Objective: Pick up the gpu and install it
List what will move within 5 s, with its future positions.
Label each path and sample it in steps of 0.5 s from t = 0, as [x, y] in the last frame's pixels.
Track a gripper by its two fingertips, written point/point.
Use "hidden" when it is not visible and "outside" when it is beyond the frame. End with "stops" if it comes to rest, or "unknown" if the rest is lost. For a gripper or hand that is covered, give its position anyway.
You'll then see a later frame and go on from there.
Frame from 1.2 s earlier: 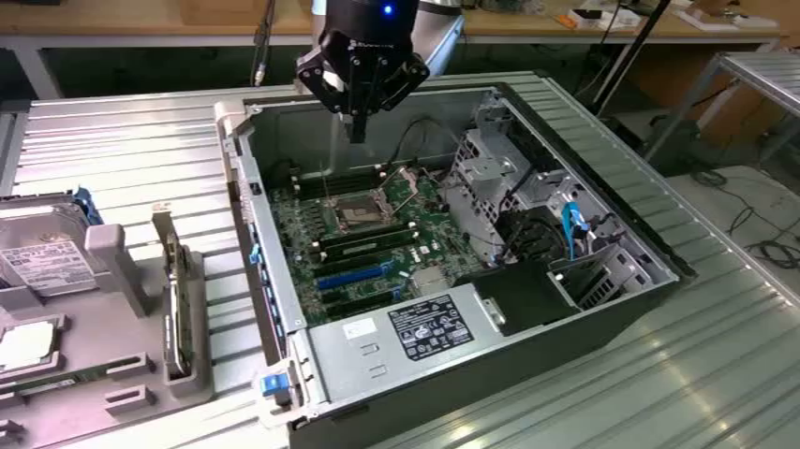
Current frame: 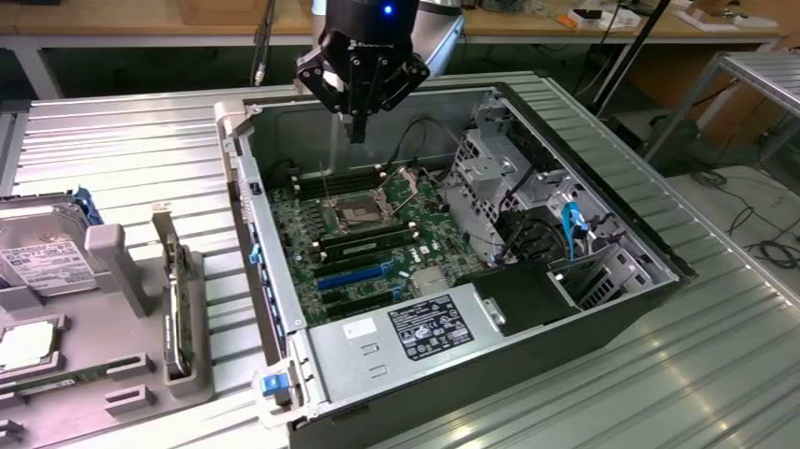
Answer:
gripper: [357, 136]/[357, 136] [354, 136]/[353, 136] [349, 137]/[349, 137] [345, 137]/[345, 137] [339, 138]/[339, 138] [333, 139]/[332, 139] [325, 140]/[325, 140] [323, 144]/[323, 144] [320, 148]/[320, 148] [319, 150]/[318, 150] [313, 154]/[312, 154]

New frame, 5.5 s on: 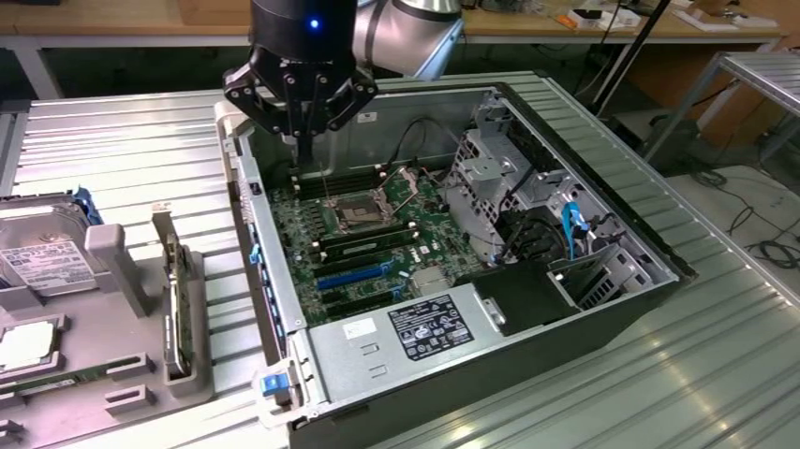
gripper: [306, 157]/[305, 157] [298, 160]/[298, 160] [290, 163]/[289, 163] [279, 165]/[279, 165] [265, 168]/[265, 168] [244, 173]/[244, 173] [224, 177]/[223, 177] [210, 180]/[209, 180] [189, 184]/[188, 184] [167, 190]/[166, 190] [146, 197]/[145, 197]

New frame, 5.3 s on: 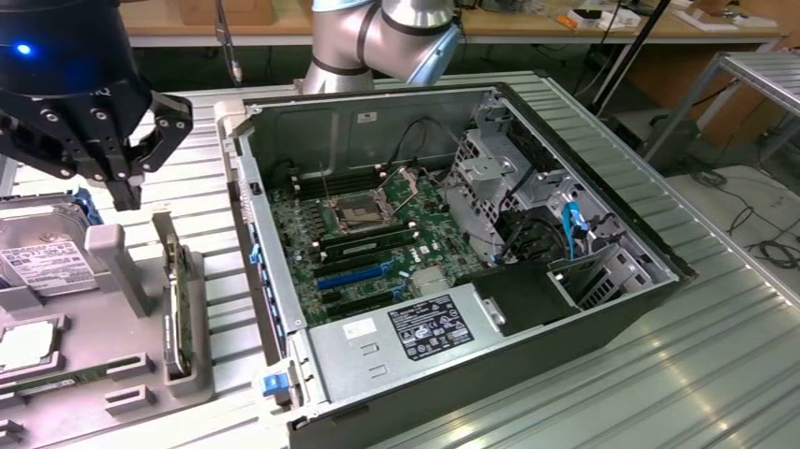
gripper: [131, 200]/[130, 200] [123, 201]/[122, 201] [123, 201]/[122, 201] [123, 201]/[122, 201] [136, 200]/[110, 203] [156, 195]/[86, 203] [156, 195]/[85, 203] [156, 196]/[86, 204] [157, 199]/[87, 207] [159, 204]/[90, 212] [160, 208]/[92, 216]

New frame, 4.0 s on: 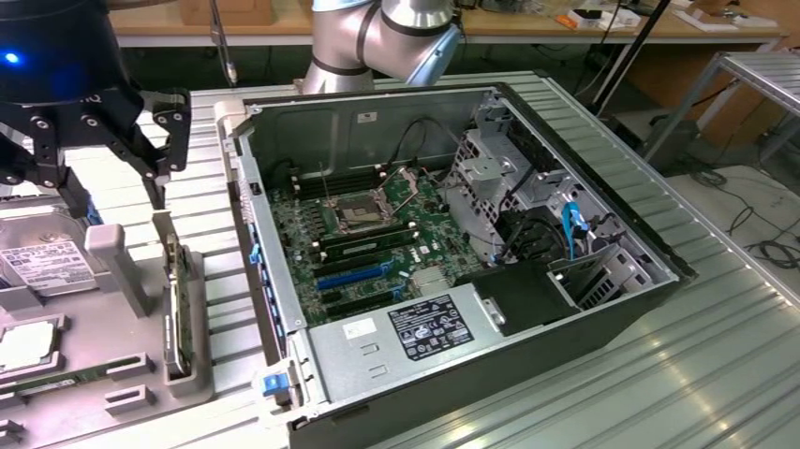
gripper: [157, 199]/[87, 207] [159, 204]/[90, 212] [160, 208]/[92, 216] [161, 212]/[93, 221] [161, 212]/[93, 221] [162, 215]/[94, 224] [165, 223]/[98, 232] [168, 232]/[103, 241] [172, 246]/[108, 255] [174, 252]/[111, 262] [177, 260]/[115, 270]

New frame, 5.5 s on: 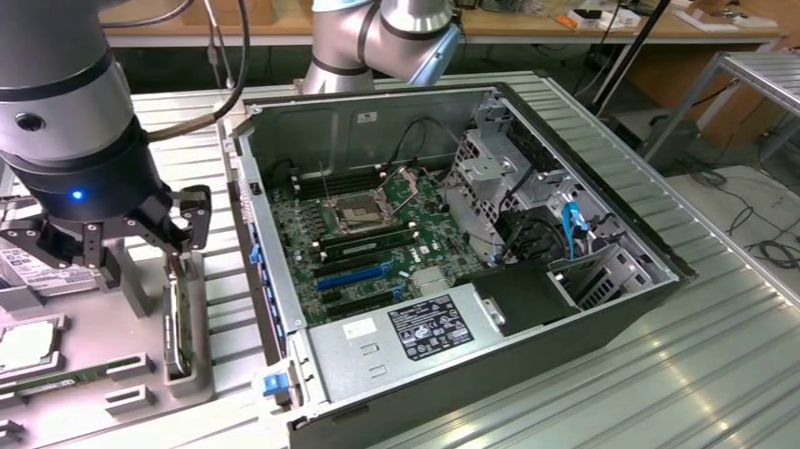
gripper: [179, 267]/[120, 277] [184, 278]/[126, 288] [187, 291]/[130, 301] [190, 298]/[135, 309] [196, 302]/[142, 313] [198, 304]/[145, 315] [199, 305]/[145, 316] [199, 306]/[145, 316] [199, 308]/[145, 318] [195, 309]/[150, 318] [188, 311]/[158, 317]

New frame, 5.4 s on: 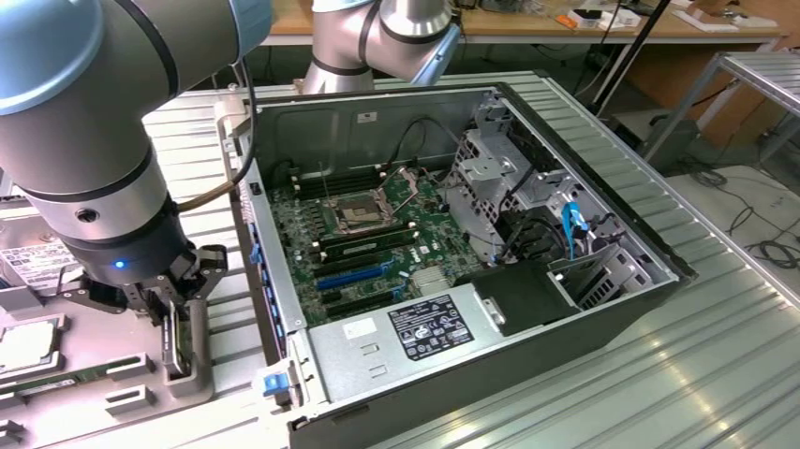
slim graphics card with metal bracket: [176, 303] [178, 303] [178, 303] [178, 303] [178, 303] [177, 302] [175, 301] [172, 297] [169, 293] [167, 289] [164, 285]
gripper: [184, 312]/[163, 316] [186, 312]/[165, 316] [185, 312]/[166, 316] [184, 312]/[166, 316] [184, 312]/[166, 316] [184, 312]/[167, 316] [183, 310]/[165, 314] [182, 307]/[163, 310] [180, 303]/[161, 306] [178, 298]/[159, 302] [175, 293]/[156, 297]

